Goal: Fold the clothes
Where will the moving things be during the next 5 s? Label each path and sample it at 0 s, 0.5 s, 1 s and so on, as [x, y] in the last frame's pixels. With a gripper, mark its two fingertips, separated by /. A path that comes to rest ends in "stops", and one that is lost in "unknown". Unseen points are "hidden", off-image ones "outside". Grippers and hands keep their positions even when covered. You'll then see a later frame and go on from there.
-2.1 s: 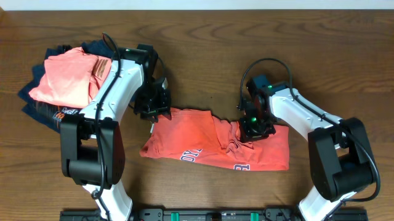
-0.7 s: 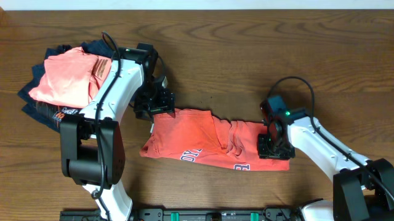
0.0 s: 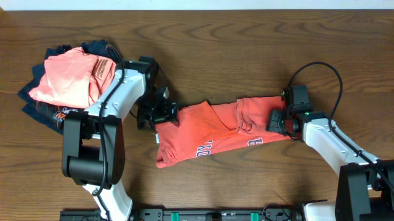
red printed t-shirt: [223, 128] [224, 128] [216, 130] [202, 124] [211, 126] [211, 127] [211, 127] [220, 117] [227, 109] [228, 110] [231, 112]
robot's left gripper: [156, 131]/[178, 127] [163, 141]/[185, 139] [157, 136]/[158, 136] [156, 108]/[157, 108] [218, 120]/[236, 126] [175, 84]/[196, 84] [167, 91]/[187, 89] [171, 101]/[191, 99] [190, 85]/[211, 87] [205, 86]/[223, 93] [225, 102]/[226, 102]
robot's right gripper: [268, 123]/[286, 126] [276, 113]/[294, 116] [297, 106]/[317, 110] [313, 110]/[334, 116] [311, 111]/[331, 117] [272, 111]/[290, 112] [229, 119]/[244, 115] [242, 96]/[260, 96] [259, 86]/[286, 83] [274, 98]/[304, 96] [275, 102]/[305, 100]

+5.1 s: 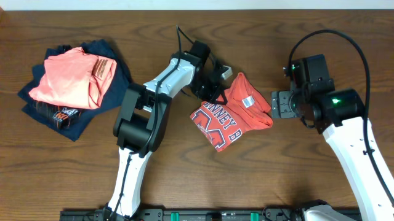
red printed t-shirt: [231, 113] [161, 60] [126, 68] [90, 76] [69, 81] stops
robot's left gripper: [224, 101]/[225, 102] [152, 47]/[153, 48] [61, 52]/[63, 52] [16, 74]/[45, 57] [46, 59]/[72, 43] [71, 85]/[90, 67] [66, 62]/[93, 48] [103, 116]/[134, 107] [106, 134]/[139, 130] [94, 142]/[130, 137] [95, 145]/[131, 140]
robot's right gripper: [276, 102]/[305, 100] [286, 103]/[316, 102] [286, 103]/[316, 102] [286, 103]/[316, 102] [283, 97]/[314, 97] [283, 99]/[314, 99] [280, 86]/[315, 86] [275, 102]/[308, 103] [287, 107]/[321, 109] [293, 148]/[328, 152] [293, 152]/[328, 156]

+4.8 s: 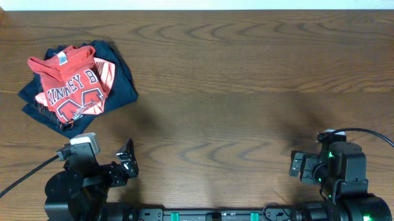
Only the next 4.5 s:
robot's left gripper: [95, 145]/[131, 140] [96, 145]/[131, 140] [96, 145]/[131, 140] [96, 145]/[131, 140] [96, 145]/[131, 140] [91, 152]/[126, 145] [98, 138]/[131, 132] [103, 127]/[134, 122] stops
robot's right gripper: [293, 152]/[328, 156] [298, 140]/[335, 142] [292, 120]/[328, 120] [287, 123]/[321, 123] stops

